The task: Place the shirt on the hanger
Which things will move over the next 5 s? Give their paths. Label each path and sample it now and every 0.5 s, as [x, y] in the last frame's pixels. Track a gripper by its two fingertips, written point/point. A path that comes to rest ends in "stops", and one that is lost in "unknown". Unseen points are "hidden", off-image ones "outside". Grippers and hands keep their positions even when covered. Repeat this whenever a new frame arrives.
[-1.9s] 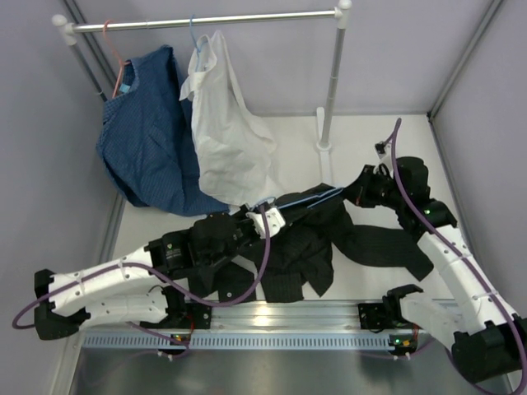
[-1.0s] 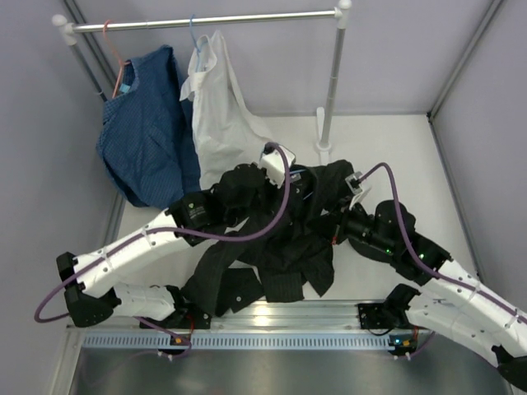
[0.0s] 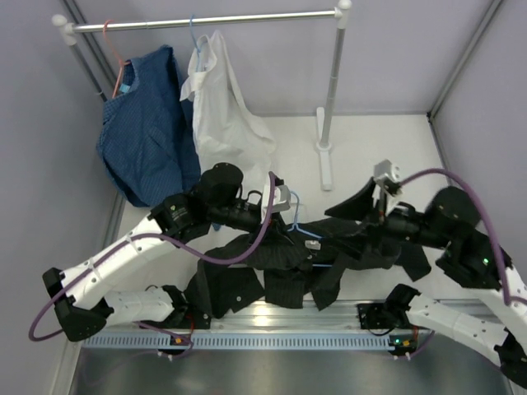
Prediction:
black pinstriped shirt: [298, 262] [301, 271] [303, 271] [308, 265] [313, 255] [318, 245] [321, 242] [318, 250] [317, 260] stops
light blue hanger: [299, 245] [300, 253] [301, 252] [319, 242] [346, 227] [364, 217] [376, 217] [358, 224] [345, 234] [342, 239] [340, 238]
robot's left gripper: [294, 241]/[294, 243] [296, 251]/[295, 254] [295, 244]/[294, 252] [266, 204]/[277, 239] [219, 202]/[241, 228] [247, 207]/[247, 207] [231, 197]/[234, 198] [226, 178]/[249, 206] [301, 215]/[302, 246] [303, 235]/[301, 246] [302, 237]/[301, 239]
robot's right gripper: [319, 238]/[324, 213] [295, 233]/[297, 216] [286, 223]/[286, 222] [301, 220]/[301, 219] [358, 186]/[358, 185] [360, 184]/[361, 183] [376, 187]/[377, 186] [352, 198]/[352, 197] [339, 211]/[339, 210] [332, 217]/[333, 215] [332, 214]/[332, 213]

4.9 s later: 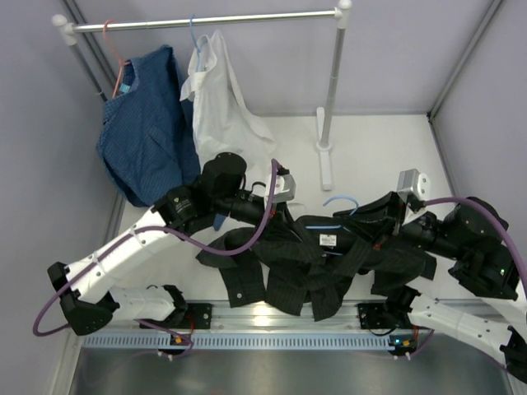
black pinstriped shirt: [315, 262] [314, 264] [313, 267] [314, 264] [334, 242] [358, 209] [343, 181] [324, 168] [315, 155] [312, 152] [310, 158]
light blue hanger: [341, 238] [335, 245] [332, 252] [338, 247] [372, 210] [385, 141] [337, 89] [306, 74] [297, 58] [296, 52] [290, 62]
robot's left gripper: [302, 238]/[302, 240] [294, 244]/[293, 246] [295, 247]/[294, 249] [297, 247]/[297, 250] [255, 166]/[278, 195] [170, 183]/[205, 190] [172, 205]/[205, 207] [169, 205]/[202, 206] [166, 205]/[199, 206] stops
robot's right gripper: [332, 215]/[332, 214] [341, 232]/[349, 207] [350, 266]/[352, 247] [347, 257]/[347, 255] [379, 230]/[380, 229] [397, 162]/[398, 162] [346, 105]/[348, 104] [299, 88]/[300, 88] [288, 71]/[289, 71] [287, 63]/[288, 64] [280, 75]/[281, 75]

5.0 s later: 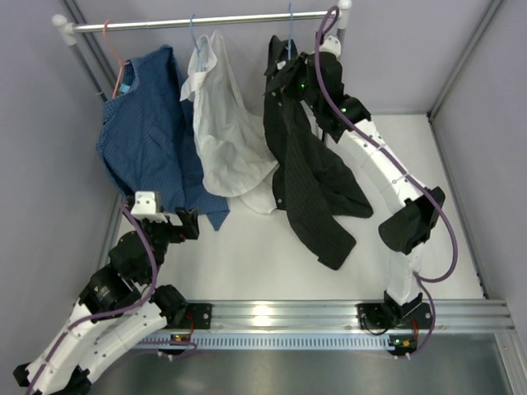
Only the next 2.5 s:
robot's left gripper: [163, 207]/[196, 207] [156, 207]/[190, 205] [143, 212]/[176, 203] [161, 213]/[193, 210] stops
robot's right gripper: [280, 77]/[281, 78] [273, 88]/[301, 94] [358, 166]/[394, 165] [406, 203]/[445, 205] [405, 208]/[444, 211] [402, 207]/[441, 210]

